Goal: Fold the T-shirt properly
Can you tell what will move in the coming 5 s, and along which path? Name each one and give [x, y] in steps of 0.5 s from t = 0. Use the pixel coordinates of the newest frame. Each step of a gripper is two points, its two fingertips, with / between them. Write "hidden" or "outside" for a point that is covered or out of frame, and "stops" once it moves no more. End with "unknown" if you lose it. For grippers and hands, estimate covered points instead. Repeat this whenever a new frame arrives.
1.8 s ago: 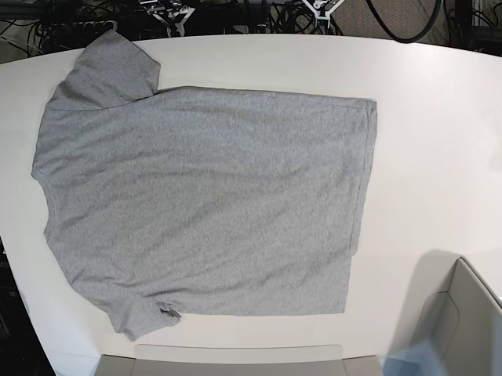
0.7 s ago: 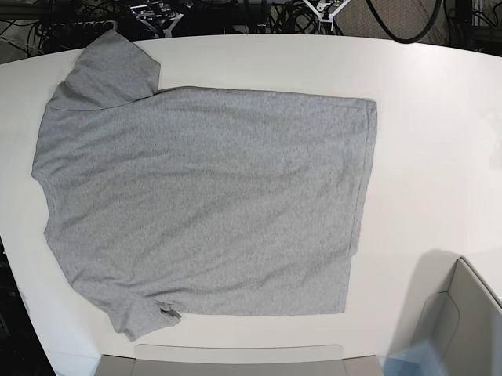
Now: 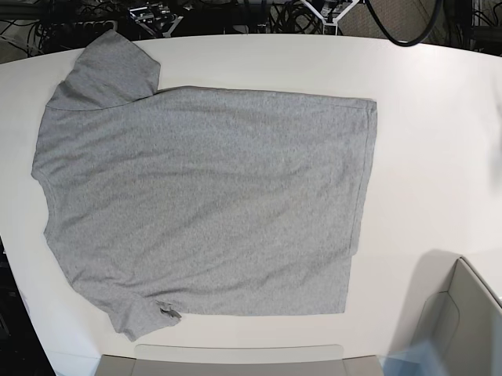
robot's left gripper: [322, 2]/[321, 2] [331, 0]/[331, 0] [356, 4]/[355, 4] [369, 4]/[368, 4] [395, 51]/[394, 51] [420, 87]/[419, 87] [426, 151]/[426, 151] [386, 153]/[379, 153] [362, 151]/[355, 150] [363, 151]/[356, 150] [360, 138]/[354, 137]
robot's right gripper: [168, 17]/[168, 17] [174, 15]/[174, 15] outside outside outside [104, 29]/[103, 29] [86, 114]/[85, 114] [76, 127]/[63, 125] [55, 70]/[47, 64] [73, 68]/[67, 62] [94, 82]/[87, 76]

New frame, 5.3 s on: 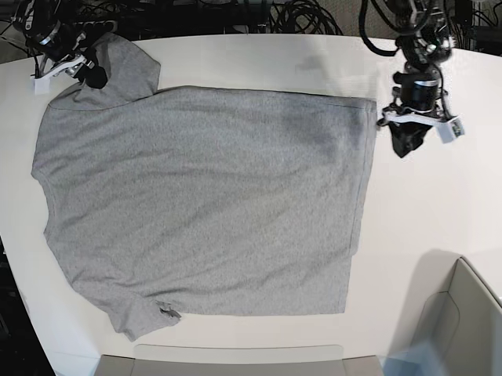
grey T-shirt: [196, 195] [196, 195] [196, 195] [196, 195] [199, 188] [203, 186] [206, 190] [203, 206] [201, 214] [200, 218] [200, 220]
robot's left gripper: [399, 144]/[388, 148] [391, 123]/[381, 127] [387, 115]/[376, 117] [365, 112]/[355, 113] [359, 113]/[358, 113] [384, 96]/[383, 96] [386, 118]/[385, 118] [379, 157]/[378, 157] [379, 185]/[378, 186] [371, 192]/[370, 193] [372, 200]/[371, 200]
robot's right gripper: [101, 82]/[94, 77] [100, 83]/[93, 78] [98, 82]/[91, 77] [98, 82]/[91, 77] [94, 80]/[93, 79] [72, 75]/[71, 75] [64, 95]/[63, 95] [64, 140]/[63, 139] [77, 167]/[76, 167] [88, 176]/[87, 176] [81, 196]/[80, 196]

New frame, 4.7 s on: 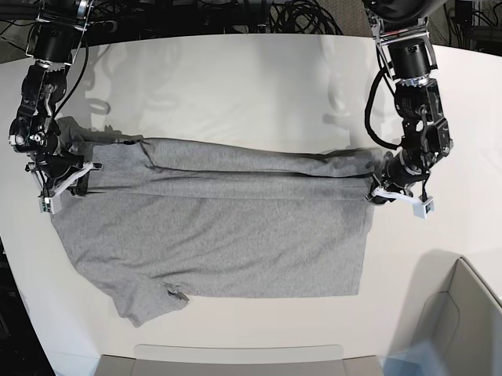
grey T-shirt: [200, 219] [199, 221] [199, 223] [198, 224] [198, 224] [198, 224] [198, 224] [206, 218] [227, 196] [250, 160] [259, 144]
robot's left gripper: [373, 197]/[372, 198] [372, 204]/[371, 205] [374, 219]/[369, 222] [378, 194]/[370, 197] [378, 174]/[370, 178] [368, 180]/[361, 183] [344, 180]/[342, 180] [366, 160]/[365, 160] [394, 138]/[393, 138] [427, 97]/[425, 97] [435, 86]/[434, 86]
robot's right gripper: [80, 191]/[79, 190] [78, 202]/[77, 202] [78, 207]/[66, 205] [50, 174]/[38, 169] [49, 144]/[38, 138] [57, 148]/[46, 142] [71, 155]/[59, 150] [68, 145]/[66, 145] [83, 126]/[80, 126] [87, 99]/[85, 99] [91, 91]/[88, 91]

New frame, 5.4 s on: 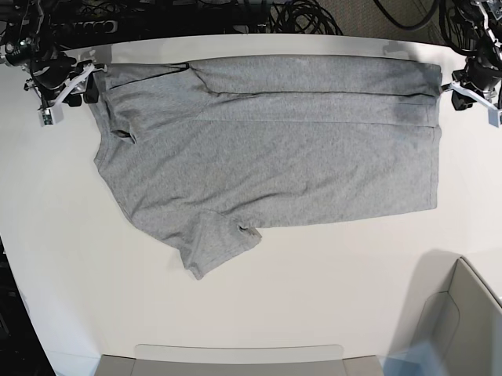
robot's left gripper: [457, 103]/[453, 103] [454, 141]/[450, 142] [434, 155]/[430, 156] [434, 155]/[430, 156] [427, 155]/[423, 156] [428, 156]/[423, 156] [430, 165]/[425, 166] [420, 215]/[414, 216] [422, 212]/[416, 213] [425, 200]/[419, 202] [410, 198]/[406, 199]
robot's right gripper: [89, 102]/[75, 104] [71, 172]/[57, 173] [134, 207]/[121, 210] [145, 169]/[131, 174] [137, 202]/[121, 207] [141, 230]/[128, 230] [176, 223]/[163, 223] [183, 220]/[170, 221] [174, 217]/[162, 218] stops

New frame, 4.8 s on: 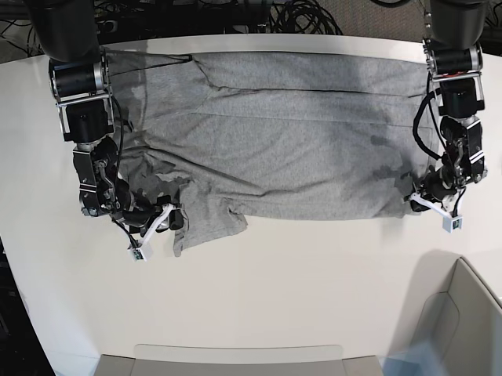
grey T-shirt: [264, 137] [264, 137] [265, 138] [266, 136] [267, 136] [267, 136] [267, 136] [267, 136] [267, 136] [268, 132] [266, 124]
robot's left gripper: [415, 199]/[408, 201] [409, 200]/[408, 200] [427, 211]/[427, 211] [427, 201]/[427, 201] [444, 181]/[444, 181] [450, 211]/[442, 216] [429, 207]/[420, 212] [426, 201]/[418, 206] [406, 200]/[405, 201] [421, 208]/[420, 208] [433, 185]/[432, 185]
robot's right gripper: [175, 217]/[162, 218] [171, 218]/[170, 218] [165, 235]/[164, 235] [165, 232]/[164, 233] [150, 213]/[149, 214] [150, 210]/[149, 211] [150, 209]/[149, 209] [147, 204]/[146, 204] [147, 204]/[146, 204] [147, 212]/[146, 212] [139, 195]/[138, 196]

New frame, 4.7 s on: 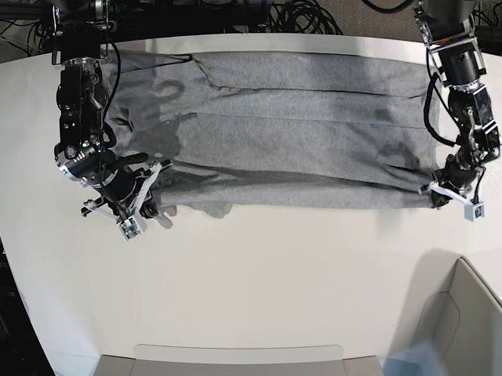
grey T-shirt: [268, 130] [264, 119] [260, 109] [254, 102] [253, 101] [253, 101] [251, 102] [250, 103] [255, 103] stops
robot's left gripper: [430, 200]/[429, 200] [431, 177]/[430, 177] [442, 156]/[440, 156] [436, 129]/[435, 129] [438, 119]/[431, 118] [437, 115]/[428, 115] [434, 105]/[425, 105] [419, 105]/[417, 105] [442, 109]/[440, 109] [453, 123]/[444, 124] [432, 107]/[423, 108]
robot's right gripper: [150, 213]/[149, 213] [121, 192]/[120, 193] [114, 161]/[113, 161] [101, 130]/[100, 130] [97, 118]/[96, 118] [109, 115]/[94, 122] stops

